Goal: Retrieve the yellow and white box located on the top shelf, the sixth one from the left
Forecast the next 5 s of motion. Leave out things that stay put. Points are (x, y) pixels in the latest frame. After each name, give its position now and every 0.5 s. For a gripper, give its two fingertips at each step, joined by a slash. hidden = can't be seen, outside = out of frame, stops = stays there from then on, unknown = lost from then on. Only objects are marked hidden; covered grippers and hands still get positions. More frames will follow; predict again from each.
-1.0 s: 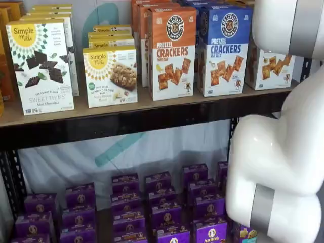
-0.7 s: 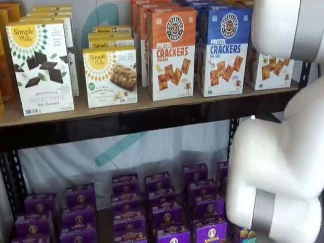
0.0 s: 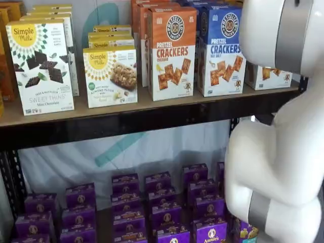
robot gripper: (254, 46)/(306, 45) (257, 48)/(308, 47) (262, 42)/(313, 41) (264, 36)/(313, 35) (262, 33)/(310, 32) (258, 30)/(305, 29) (257, 29)/(303, 28) (256, 28)/(302, 27) (258, 29)/(300, 28) (260, 29)/(299, 28) (262, 29)/(299, 28)

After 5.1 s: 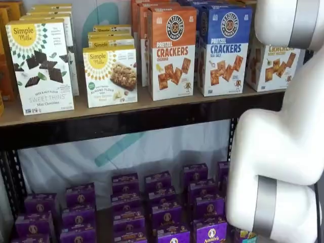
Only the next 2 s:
yellow and white pretzel cracker box: (276, 48) (277, 49) (276, 46) (281, 52) (286, 59)
robot gripper: (262, 29)/(299, 28) (263, 30)/(300, 29) (263, 28)/(300, 27) (268, 34)/(307, 33) (273, 40)/(313, 39)

